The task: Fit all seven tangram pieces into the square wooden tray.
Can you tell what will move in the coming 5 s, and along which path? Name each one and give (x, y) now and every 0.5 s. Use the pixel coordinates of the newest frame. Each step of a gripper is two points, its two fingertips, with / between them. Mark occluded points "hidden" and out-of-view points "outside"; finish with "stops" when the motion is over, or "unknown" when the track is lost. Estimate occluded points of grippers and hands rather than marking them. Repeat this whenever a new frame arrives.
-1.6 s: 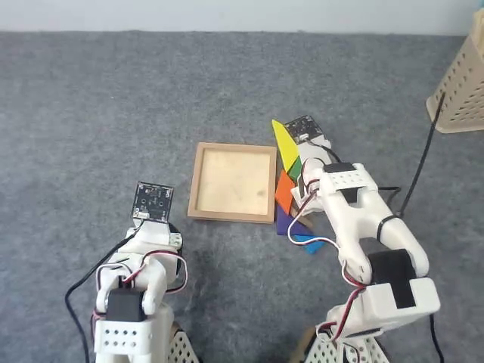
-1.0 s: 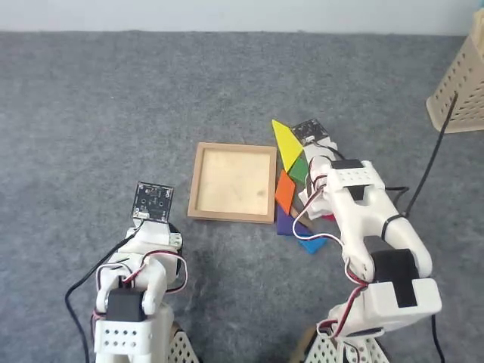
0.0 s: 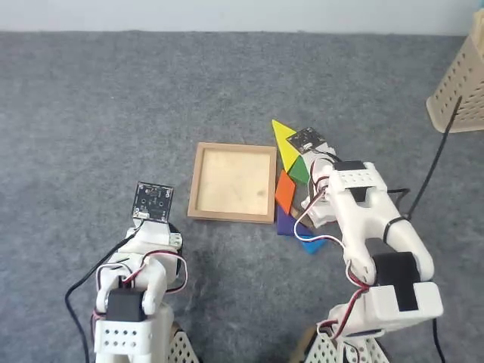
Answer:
red triangle: hidden hidden hidden (263, 127) hidden (255, 98) (255, 97) (258, 97) (265, 103) (271, 108) hidden
yellow triangle: (288, 144) (288, 144) (288, 144) (288, 144) hidden (288, 144) hidden hidden hidden (299, 161) (301, 161)
green square: (302, 170) hidden hidden hidden (302, 170) (302, 170) hidden hidden hidden (322, 181) (317, 186)
right gripper: (327, 212)/(345, 195) (300, 192)/(315, 175) (274, 172)/(286, 156) (258, 148)/(270, 134) (263, 123)/(278, 111) (277, 113)/(295, 104) (261, 114)/(277, 105) (266, 116)/(281, 109) (281, 120)/(296, 115) (289, 122)/(304, 117) (273, 116)/(288, 109)

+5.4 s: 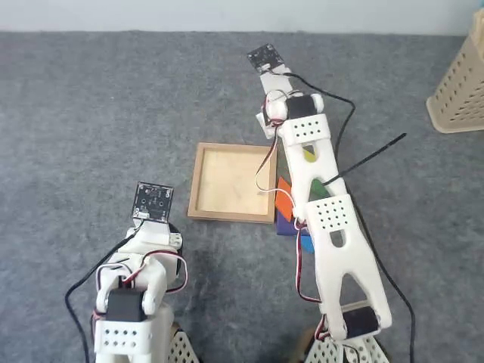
red triangle: hidden (284, 119) (289, 128) (294, 138) (304, 146) (335, 147) (343, 152) (344, 155) (344, 157) (346, 160) (355, 185)
yellow triangle: (301, 162) (303, 163) (302, 167) (302, 171) (301, 175) stops
green square: (319, 187) (328, 184) (328, 185) (327, 186) (327, 188) (327, 188) (327, 188) (327, 188) (327, 188) (328, 189) (329, 194)
right gripper: (279, 116)/(294, 110) (301, 123)/(315, 119) (299, 125)/(313, 121) (297, 127)/(312, 123) (304, 129)/(318, 125) (343, 129)/(358, 127) (352, 148)/(367, 146) (355, 161)/(370, 159) (346, 148)/(361, 143) (334, 152)/(348, 147) (351, 167)/(365, 163)

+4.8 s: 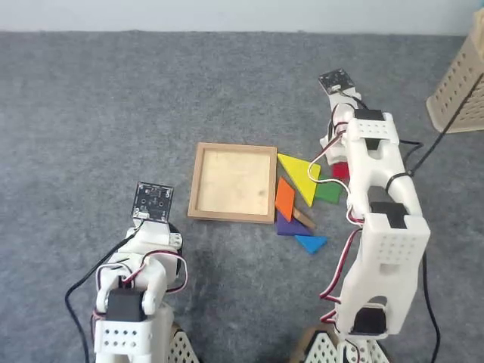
red triangle: (348, 166) (365, 215) (363, 234) (362, 245) (361, 245) (357, 236) (353, 227) (352, 225) hidden (347, 216) (314, 193)
green square: (328, 189) (330, 202) (328, 204) (327, 204) (327, 204) (326, 203) stops
right gripper: (343, 157)/(357, 152) (364, 183)/(378, 179) (357, 202)/(372, 198) (354, 207)/(371, 202) (353, 206)/(373, 200) (351, 212)/(373, 205) (349, 219)/(372, 211) (339, 224)/(364, 207) (340, 232)/(363, 212) (339, 225)/(359, 206) (309, 202)/(325, 184)

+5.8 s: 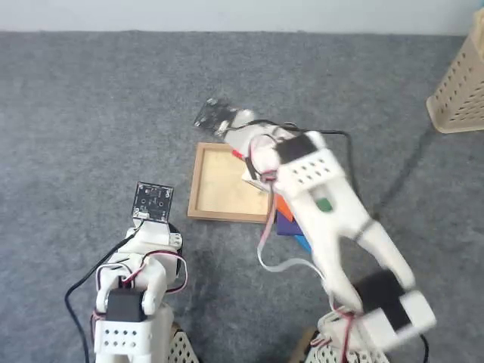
red triangle: (261, 157) hidden hidden hidden (236, 163) (233, 165) (231, 166) (230, 168) (223, 177) (214, 182) (231, 183)
purple triangle: (290, 225) (290, 225) (290, 225) (290, 225) (290, 225) (290, 225) (290, 225) (290, 225) hidden hidden (304, 227)
square wooden tray: (233, 182) (233, 182) (233, 182) (233, 182) (233, 182) (232, 183) (231, 183) (231, 183) (231, 183) (231, 184) (247, 186)
right gripper: (261, 166)/(271, 148) (248, 171)/(251, 150) (248, 168)/(254, 148) (249, 166)/(256, 146) (249, 164)/(259, 145) (251, 165)/(262, 147) (253, 170)/(265, 153) (255, 188)/(265, 174) (250, 194)/(256, 184) (255, 197)/(261, 190) (276, 199)/(282, 193)

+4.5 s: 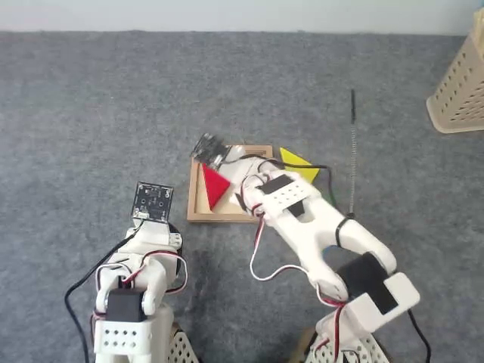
red triangle: (214, 182) (231, 183) (258, 185) (252, 184) (248, 183) (248, 183) (250, 183) (258, 185) (266, 187) (269, 189) (258, 192)
yellow triangle: (298, 169) (309, 169) (327, 169) (327, 169) (328, 169) (329, 169) (332, 169) (337, 169) (342, 169) stops
green square: (322, 204) hidden hidden hidden (339, 199) hidden hidden hidden hidden hidden hidden
purple triangle: hidden (304, 227) (326, 231) hidden hidden hidden (328, 233) (335, 236) (343, 239) (347, 241) hidden
square wooden tray: (231, 184) (247, 186) (274, 191) (271, 190) (270, 189) (270, 189) (272, 189) (280, 190) (289, 191) (292, 192) (281, 195)
right gripper: (255, 197)/(261, 190) (276, 199)/(282, 193) (309, 206)/(314, 200) (280, 205)/(285, 199) (274, 205)/(279, 199) (302, 208)/(307, 202) (325, 209)/(331, 205) (330, 208)/(336, 204) (335, 206)/(341, 203) (329, 207)/(336, 204) (311, 211)/(317, 206)

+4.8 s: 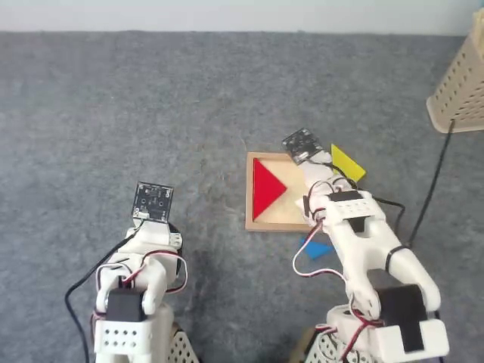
red triangle: (265, 189) (246, 197) stops
yellow triangle: (345, 169) (345, 169) hidden (346, 175) (345, 179) (343, 186) (341, 192) (338, 193) (337, 195) (335, 191) (334, 188)
green square: hidden (358, 203) hidden (360, 204) hidden hidden (368, 210) (368, 210) hidden (355, 212) hidden
orange parallelogram: hidden hidden (334, 209) (335, 209) (335, 210) (331, 214) (327, 220) stops
square wooden tray: (288, 192) (269, 198) stops
right gripper: (317, 211)/(323, 206) (302, 211)/(307, 206) (336, 194)/(343, 190) (345, 174)/(352, 170) (345, 169)/(353, 166) (339, 177)/(347, 174) (333, 184)/(341, 180) (332, 181)/(342, 176) (336, 193)/(353, 187) (333, 186)/(352, 179) (329, 185)/(350, 176)

